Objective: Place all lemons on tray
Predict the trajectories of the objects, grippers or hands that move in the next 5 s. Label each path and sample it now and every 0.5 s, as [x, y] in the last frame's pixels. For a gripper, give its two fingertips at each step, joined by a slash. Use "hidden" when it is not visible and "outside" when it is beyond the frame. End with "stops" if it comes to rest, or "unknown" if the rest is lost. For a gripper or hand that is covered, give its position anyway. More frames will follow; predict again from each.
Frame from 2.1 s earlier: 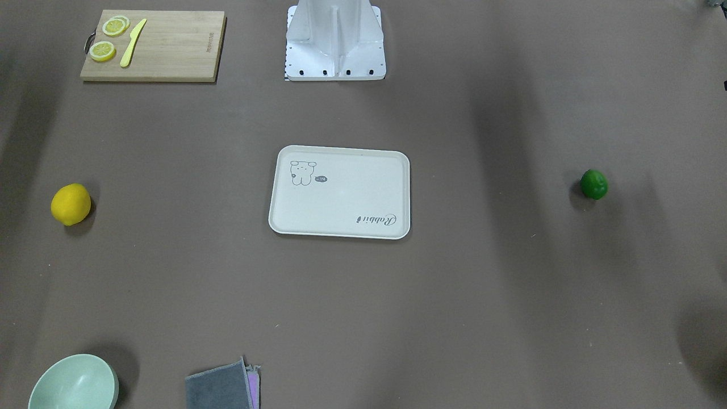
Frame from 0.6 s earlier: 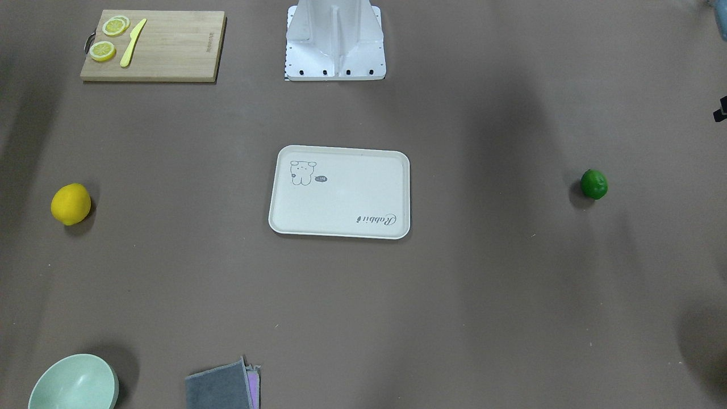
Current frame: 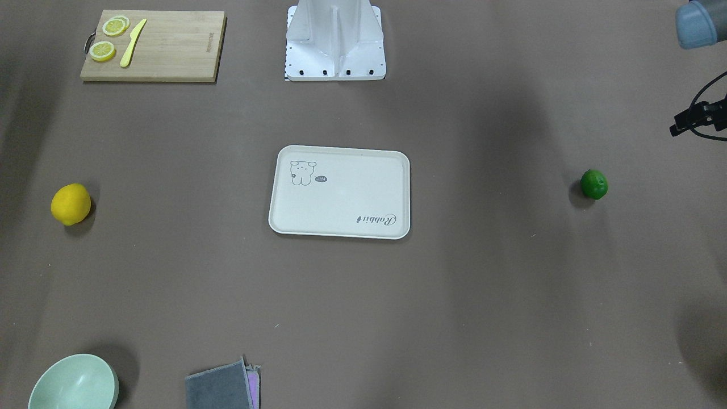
yellow lemon: [70, 204] [70, 204] [70, 204] [70, 204] [70, 204] [70, 204] [70, 204] [70, 204] [70, 199] [83, 195] [175, 193]
green lime: [594, 184] [594, 184] [594, 184] [594, 184] [594, 184] [593, 184] [591, 183] [586, 183] [559, 179] [526, 177] [468, 181]
robot's left gripper: [714, 128]/[673, 133] [679, 139]/[640, 143] [651, 152]/[615, 157] [627, 164]/[594, 168] [618, 170]/[587, 175] [614, 177]/[583, 182] [603, 183]/[584, 186] [595, 180]/[578, 182] [578, 170]/[560, 172] [535, 172]/[514, 175] [465, 176]/[444, 180]
robot's right gripper: outside outside [5, 184]/outside [55, 190]/[10, 192] [73, 193]/[29, 195] [85, 198]/[41, 200] [85, 202]/[43, 205] [92, 203]/[52, 206] [86, 197]/[58, 200] [97, 195]/[67, 198] [223, 202]/[193, 205]

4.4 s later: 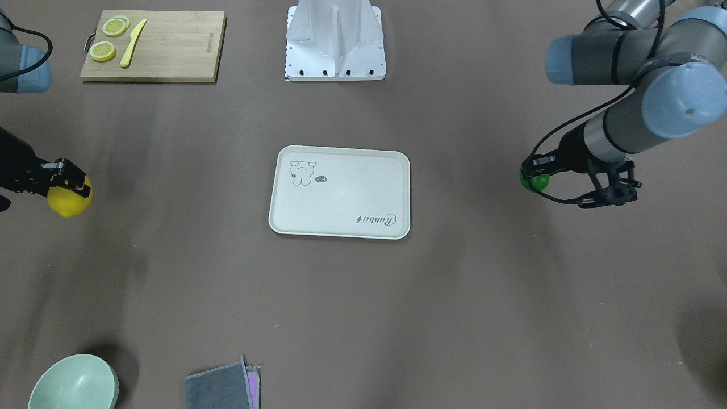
yellow lemon: [69, 195] [161, 193] [253, 191] [300, 190] stops
green lime: [535, 176] [477, 180] [418, 184] [382, 185] [367, 183] stops
robot's left gripper: [544, 172]/[524, 175] [474, 174]/[453, 178] [420, 183]/[401, 188] [382, 178]/[364, 185] [375, 174]/[356, 182] [386, 173]/[351, 186] [425, 188]/[389, 201] [537, 204]/[501, 212] [656, 193]/[620, 194] [716, 147]/[678, 143] outside/[710, 105]
robot's right gripper: [88, 193]/[59, 196] [202, 203]/[172, 207] [304, 192]/[275, 196] [318, 187]/[291, 191] [325, 186]/[291, 189] [290, 198]/[249, 199] [118, 215]/[75, 211] outside outside outside outside

